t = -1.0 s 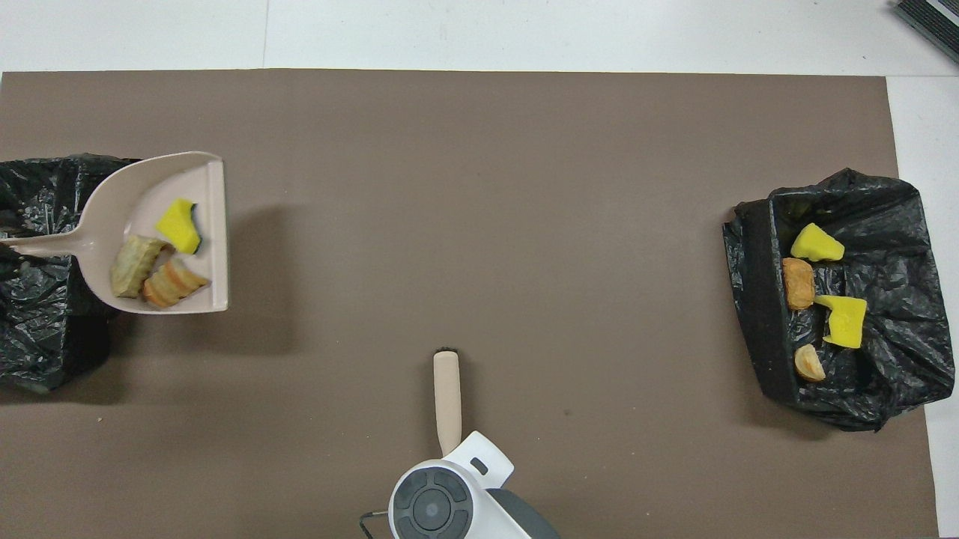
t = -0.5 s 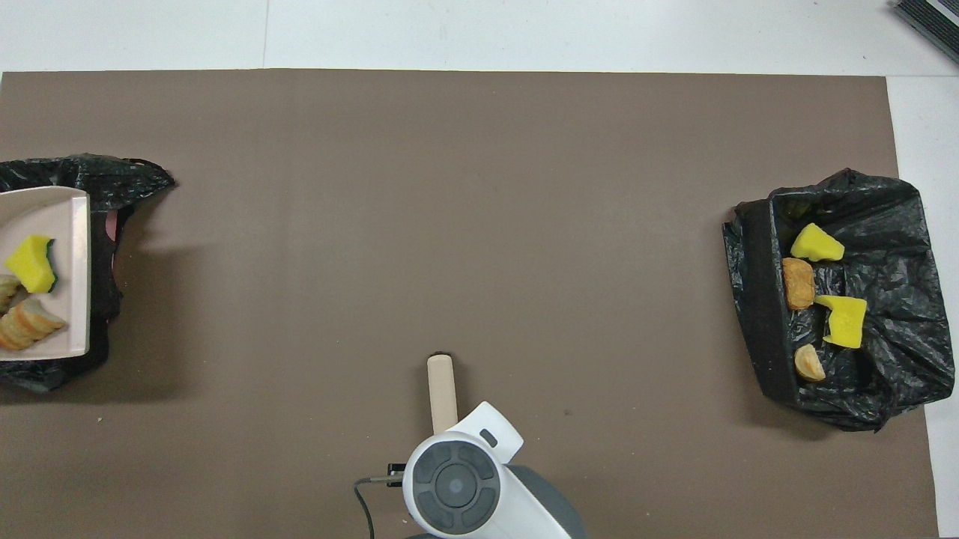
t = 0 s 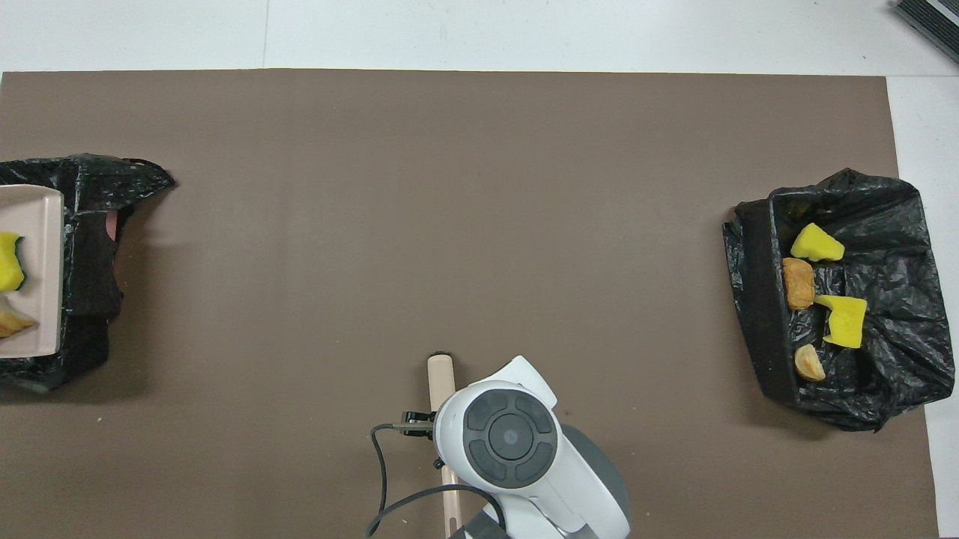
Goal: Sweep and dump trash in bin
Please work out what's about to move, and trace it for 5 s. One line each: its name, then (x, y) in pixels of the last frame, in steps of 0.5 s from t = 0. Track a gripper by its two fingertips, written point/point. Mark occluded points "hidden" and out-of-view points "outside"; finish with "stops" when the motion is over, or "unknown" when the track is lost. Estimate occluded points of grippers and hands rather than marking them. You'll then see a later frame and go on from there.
beige dustpan: (0, 273) hidden hidden hidden (0, 247) (28, 241) (126, 218) (255, 198) (319, 192) (418, 207) (429, 211)
robot's left gripper: outside outside outside outside outside outside (14, 282)/outside (201, 299)/(179, 288) (357, 296)/(335, 291) (427, 289)/(408, 289) (444, 293)/(425, 294)
robot's right gripper: (494, 417)/(430, 409) (510, 384)/(444, 377) (622, 279)/(552, 271) (782, 263)/(699, 252) (866, 269)/(779, 259) stops

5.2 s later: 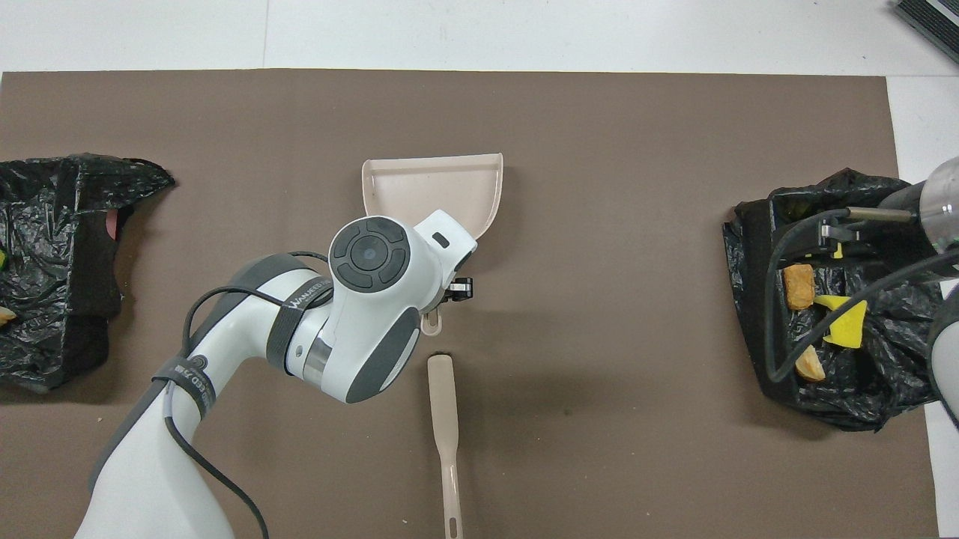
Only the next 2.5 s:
robot's left gripper: (444, 293)/(425, 294) (457, 288)/(417, 290) (406, 245)/(349, 253) (284, 210)/(223, 213) (182, 218)/(114, 214) (88, 237)/(12, 231)

